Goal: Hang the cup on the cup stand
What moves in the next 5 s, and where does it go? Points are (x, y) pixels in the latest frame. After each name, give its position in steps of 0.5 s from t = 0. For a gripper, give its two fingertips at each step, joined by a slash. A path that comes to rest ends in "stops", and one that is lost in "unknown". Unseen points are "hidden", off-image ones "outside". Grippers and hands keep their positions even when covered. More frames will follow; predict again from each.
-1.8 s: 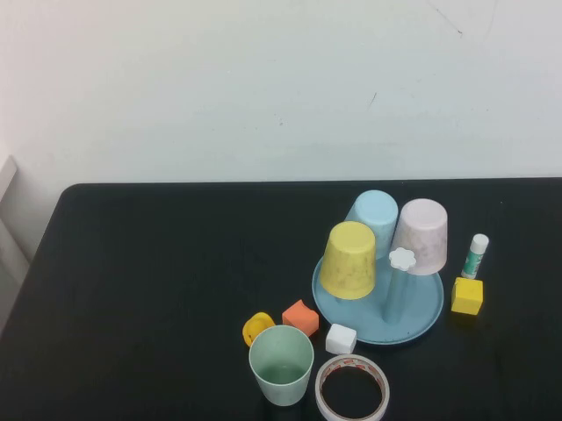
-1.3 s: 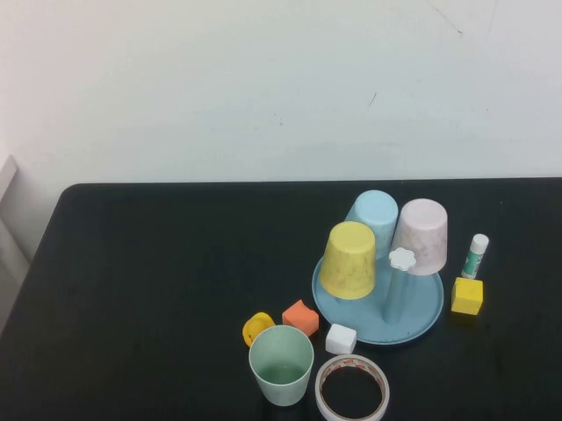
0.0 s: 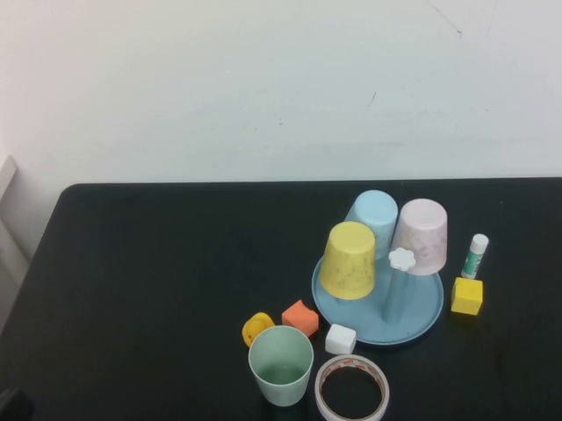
light green cup: (281, 365) (281, 365) (281, 365) (281, 365) (283, 366) (286, 360) (256, 308) (241, 241) (268, 199) (290, 210) (275, 199)
robot's left gripper: (16, 404)/(16, 404) (45, 342)/(45, 342) (197, 320)/(197, 320) (249, 325)/(286, 349) (269, 359)/(292, 372) (284, 357)/(284, 357) (270, 250)/(271, 251) (204, 235)/(205, 235) (244, 179)/(244, 180) (257, 194)/(258, 194) (248, 189)/(248, 189)
robot's right gripper: outside outside outside outside outside outside outside outside outside (424, 228)/(433, 269) (305, 153)/(332, 204)

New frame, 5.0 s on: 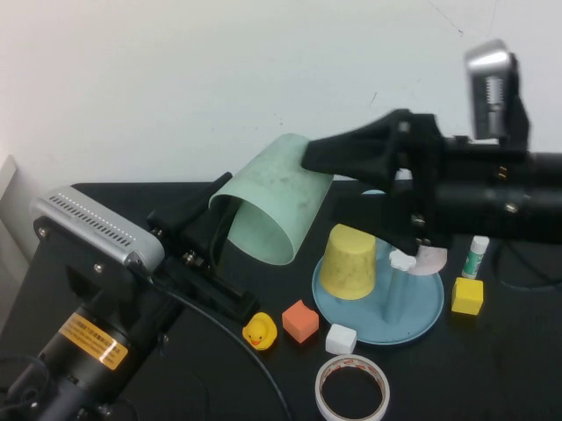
light green cup: (275, 199) (269, 196) (268, 193) (327, 127) (396, 160) (407, 199) (399, 218) (402, 256) (403, 279) stops
robot's left gripper: (248, 189)/(248, 189) (244, 186)/(245, 187) (235, 182)/(235, 182) (240, 192)/(280, 221) (133, 277)/(135, 279) (151, 351)/(152, 351) (174, 372)/(174, 372) (175, 376)/(175, 376) (171, 372)/(171, 372) (121, 391)/(121, 391) (105, 393)/(105, 393)
robot's right gripper: (305, 153)/(332, 204) (239, 145)/(272, 197) (233, 146)/(264, 188) (267, 103)/(299, 128) (357, 173)/(376, 130) (367, 207)/(391, 173) (361, 222)/(388, 193) (364, 232)/(392, 205) (373, 241)/(401, 214) (503, 140)/(504, 139) outside

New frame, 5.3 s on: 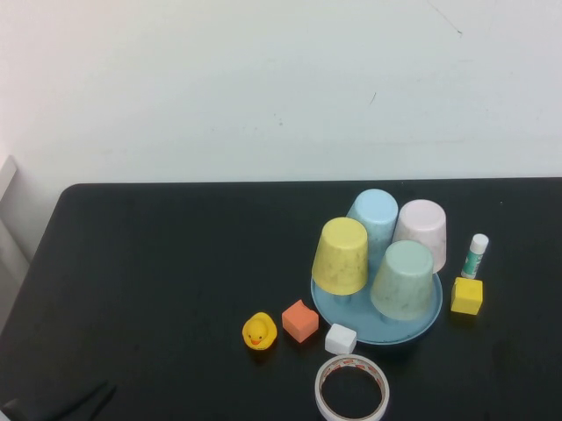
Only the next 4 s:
robot's left gripper: (105, 393)/(105, 393) (105, 393)/(105, 393) (105, 393)/(105, 393) (105, 393)/(105, 393) (105, 393)/(105, 393) (105, 393)/(105, 393) (101, 389)/(101, 390) outside outside

